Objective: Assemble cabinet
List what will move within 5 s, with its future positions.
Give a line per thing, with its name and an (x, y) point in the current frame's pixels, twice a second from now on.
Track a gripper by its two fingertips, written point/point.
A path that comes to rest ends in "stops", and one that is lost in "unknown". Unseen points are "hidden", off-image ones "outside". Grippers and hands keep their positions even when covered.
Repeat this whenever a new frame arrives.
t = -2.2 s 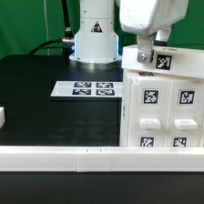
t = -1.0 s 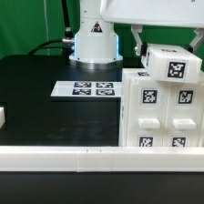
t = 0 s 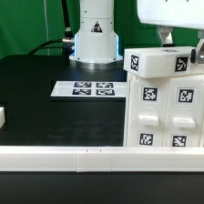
white cabinet top block: (169, 62) (172, 57) (176, 55) (163, 58) (160, 59) stops
white cabinet body with two doors: (166, 110) (161, 106) (161, 104) (157, 108) stops
gripper: (169, 56)/(195, 61) (181, 55)/(193, 61) (193, 55)/(196, 61) (198, 44)/(202, 50) (195, 43)/outside (187, 44)/outside (175, 47)/outside (171, 47)/outside (170, 45)/outside (173, 48)/(202, 39) (176, 55)/(187, 45)

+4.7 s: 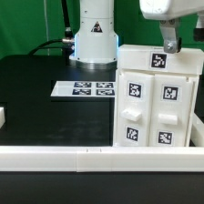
white cabinet top block: (160, 59) (160, 59) (160, 59) (162, 59) (165, 59) (168, 60) (169, 60) (168, 60) (168, 62) (173, 62) (175, 62)
white cabinet body with two doors: (156, 108) (156, 108) (156, 108) (157, 107) (159, 107) (160, 106) (161, 106) (162, 106) (164, 109) (169, 111) (171, 111)
gripper: (175, 50)/(198, 41) (171, 59)/(183, 48) (166, 63)/(179, 53) (165, 62)/(177, 54) (158, 60)/(184, 55) (153, 60)/(187, 57) (150, 58)/(189, 59) (149, 56)/(185, 60) (149, 56)/(177, 62) (154, 56)/(172, 62) (166, 55)/(168, 61)

